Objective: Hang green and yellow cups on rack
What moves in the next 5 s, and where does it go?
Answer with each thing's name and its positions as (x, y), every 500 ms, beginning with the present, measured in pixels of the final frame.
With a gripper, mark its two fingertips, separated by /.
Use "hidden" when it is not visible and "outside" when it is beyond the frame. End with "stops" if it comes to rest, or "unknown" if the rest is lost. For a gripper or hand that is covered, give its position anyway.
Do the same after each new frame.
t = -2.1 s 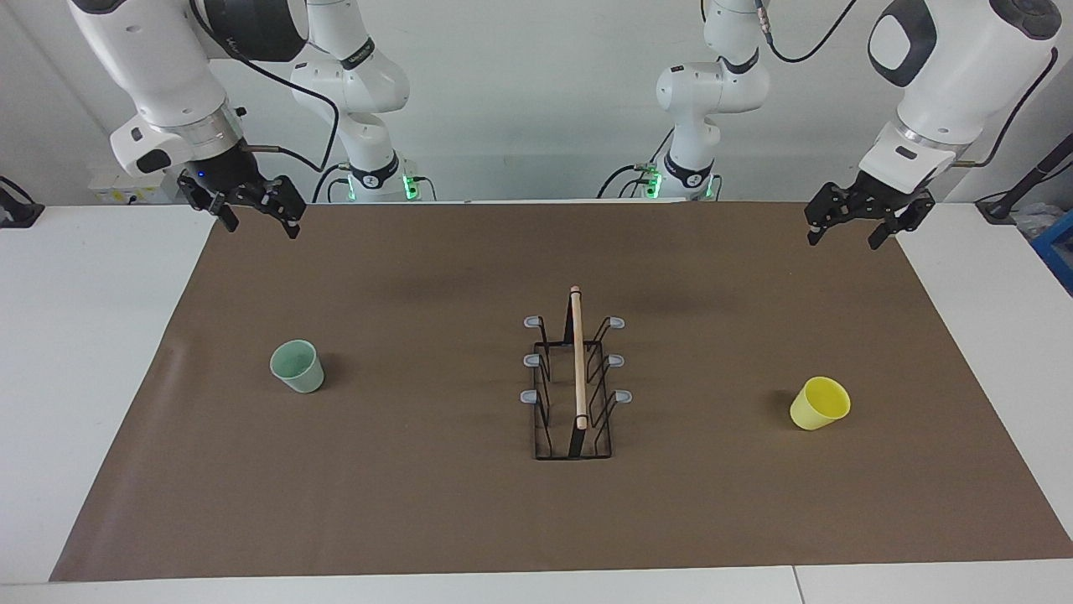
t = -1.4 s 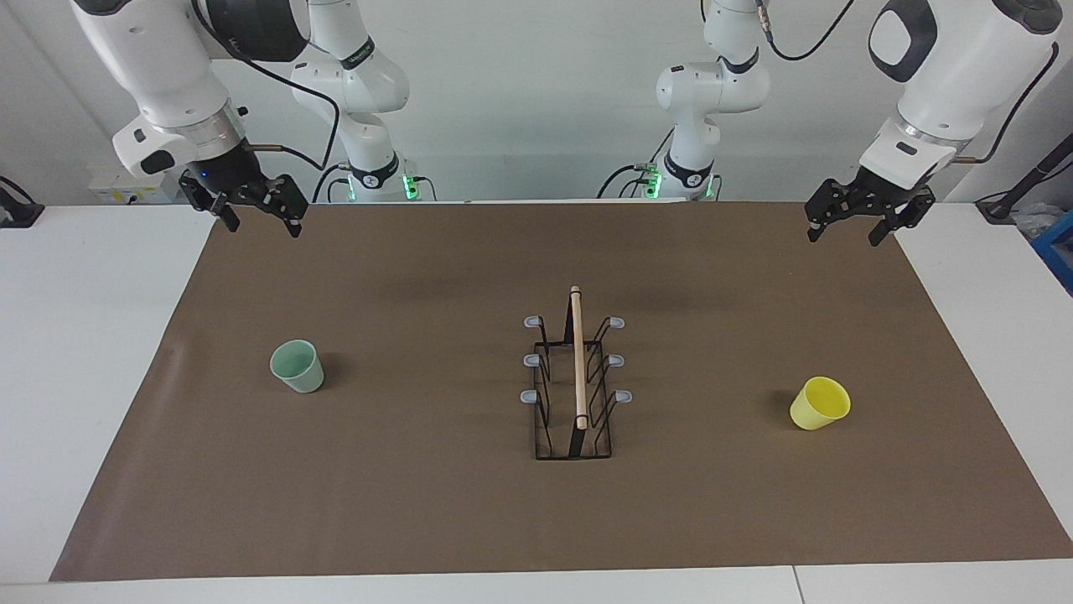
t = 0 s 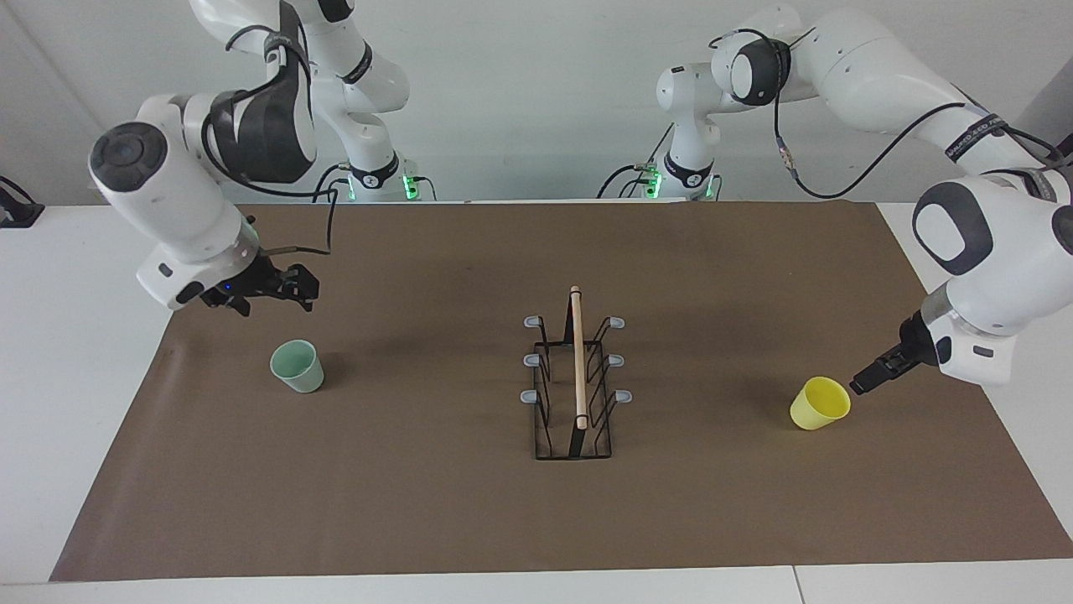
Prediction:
green cup: (297, 366) (297, 366) (297, 366) (297, 366) (297, 366) (295, 365) (289, 363) (290, 358) (328, 356) (375, 355) (407, 349)
yellow cup: (820, 403) (820, 403) (819, 403) (817, 403) (816, 403) (811, 403) (811, 398) (818, 375) (812, 330) (780, 294) (739, 298)
robot's left gripper: (860, 393)/(897, 368) (880, 442)/(895, 404) (876, 446)/(858, 400) (847, 428)/(817, 385) (833, 428)/(797, 389) (821, 433)/(784, 395) (816, 429)/(788, 402) (828, 408)/(801, 381) (817, 358)/(805, 334) (770, 312)/(775, 293) (716, 312)/(734, 297)
robot's right gripper: (252, 321)/(310, 313) (282, 391)/(328, 359) (321, 408)/(341, 367) (328, 388)/(334, 348) (320, 385)/(320, 346) (308, 386)/(307, 348) (294, 392)/(294, 361) (285, 388)/(289, 363) (323, 383)/(337, 359) (374, 378)/(395, 355) (410, 378)/(434, 351)

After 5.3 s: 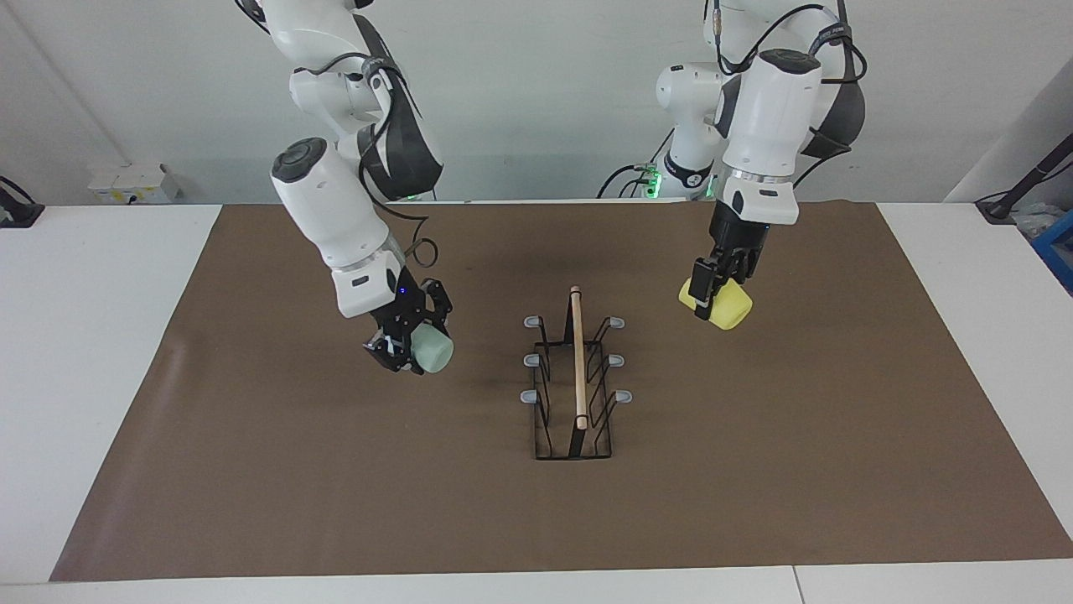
green cup: (424, 346) (439, 318) (443, 298) (454, 288) (489, 280) (506, 293) (516, 306) (526, 310) (529, 312) (532, 325) (536, 334)
yellow cup: (716, 300) (683, 307) (660, 317) (653, 320) (635, 317) (614, 332) stops
robot's left gripper: (697, 320)/(719, 309) (672, 326)/(699, 315) (653, 337)/(676, 325) (648, 341)/(670, 328) (628, 336)/(651, 323) (613, 338)/(643, 321) (616, 339)/(654, 318) (651, 347)/(699, 328) (707, 343)/(760, 331) (770, 295)/(825, 294) (793, 245)/(850, 247)
robot's right gripper: (422, 370)/(447, 340) (444, 343)/(469, 309) (449, 327)/(472, 291) (462, 316)/(483, 280) (497, 307)/(518, 271) (514, 317)/(534, 282) (523, 330)/(542, 296) (534, 332)/(553, 300) (541, 332)/(560, 301) (545, 336)/(563, 305) (536, 343)/(562, 299)

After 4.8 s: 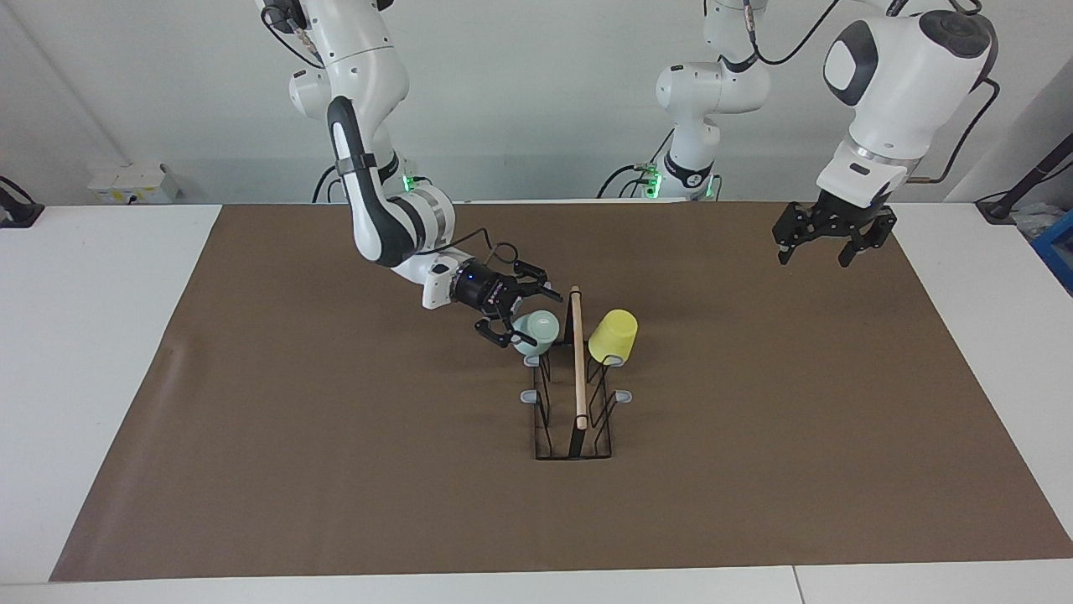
robot's left gripper: (786, 260)/(842, 262) (809, 232)/(867, 235) (801, 223)/(857, 227) (796, 223)/(853, 227) (808, 224)/(864, 227) stops
robot's right gripper: (540, 341)/(563, 302) (531, 343)/(558, 299) (475, 344)/(510, 305) (406, 362)/(437, 327) (348, 373)/(369, 337) (317, 376)/(345, 336) (285, 370)/(333, 339) (310, 334)/(365, 316) (305, 275)/(366, 272) (224, 242)/(285, 247) (212, 238)/(271, 243)

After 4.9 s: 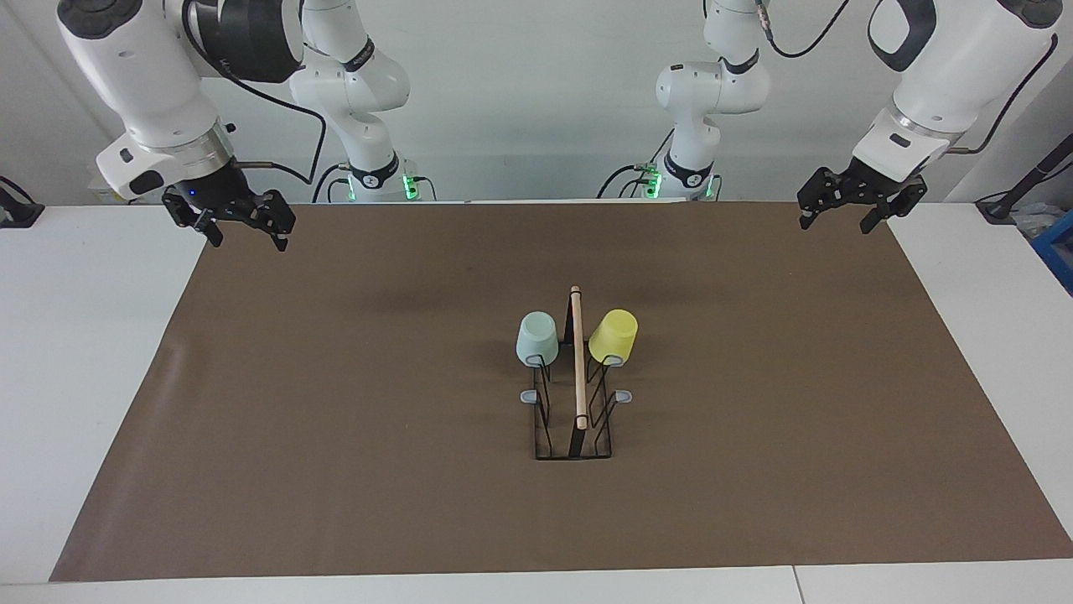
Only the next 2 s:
robot's right gripper: (213, 241)/(272, 246) (223, 218)/(282, 222) stops

